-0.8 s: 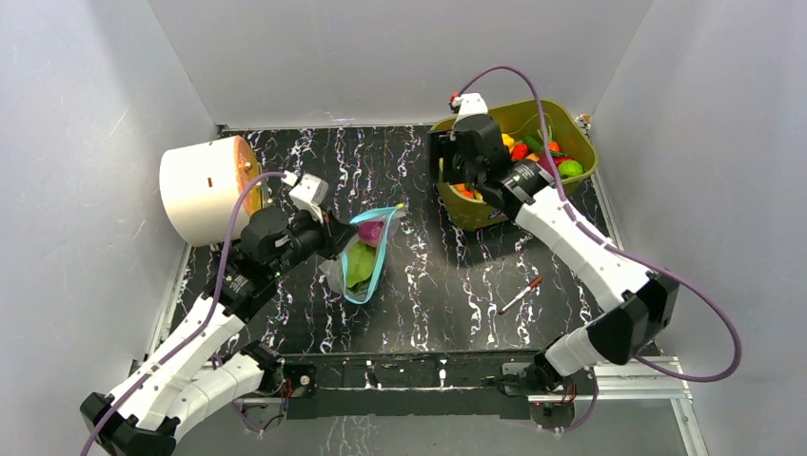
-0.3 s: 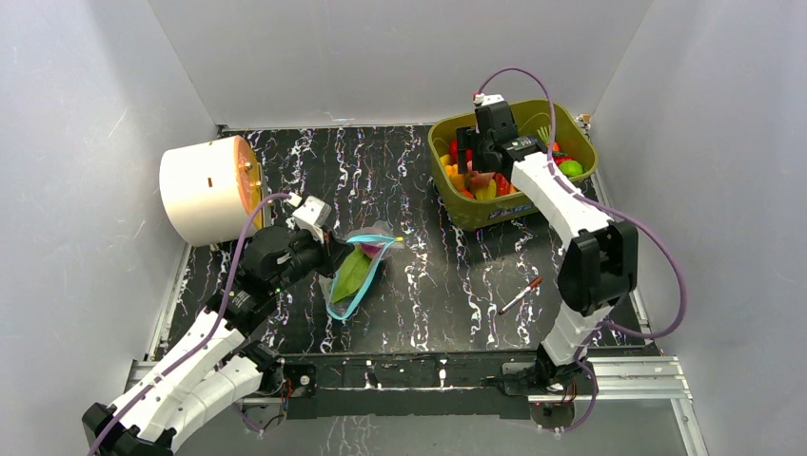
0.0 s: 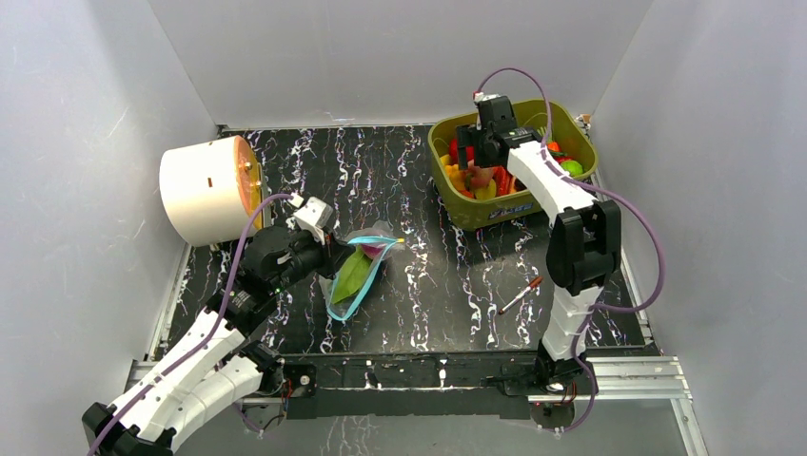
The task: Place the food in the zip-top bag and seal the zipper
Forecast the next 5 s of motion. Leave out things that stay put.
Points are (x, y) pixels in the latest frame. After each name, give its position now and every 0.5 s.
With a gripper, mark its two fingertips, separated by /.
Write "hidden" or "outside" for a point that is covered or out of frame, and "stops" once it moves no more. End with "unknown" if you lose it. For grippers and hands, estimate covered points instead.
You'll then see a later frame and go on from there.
pink toy peach: (479, 175) (479, 175) (479, 174) (478, 170) (471, 183) (441, 218) (410, 236) (385, 254) (382, 258) stops
robot's left gripper: (354, 247)/(354, 247) (354, 247)/(354, 247) (354, 247)/(354, 247) (354, 247)/(354, 247) (353, 249)/(353, 249) (359, 245)/(359, 245) (367, 239)/(367, 239) stops
robot's right gripper: (464, 164)/(496, 160) (465, 173)/(491, 169) (466, 174)/(489, 171) (472, 157)/(496, 156) (447, 190)/(470, 186) (426, 229)/(445, 224) (396, 245)/(411, 238) (370, 264)/(387, 258) (375, 260)/(395, 255) stops

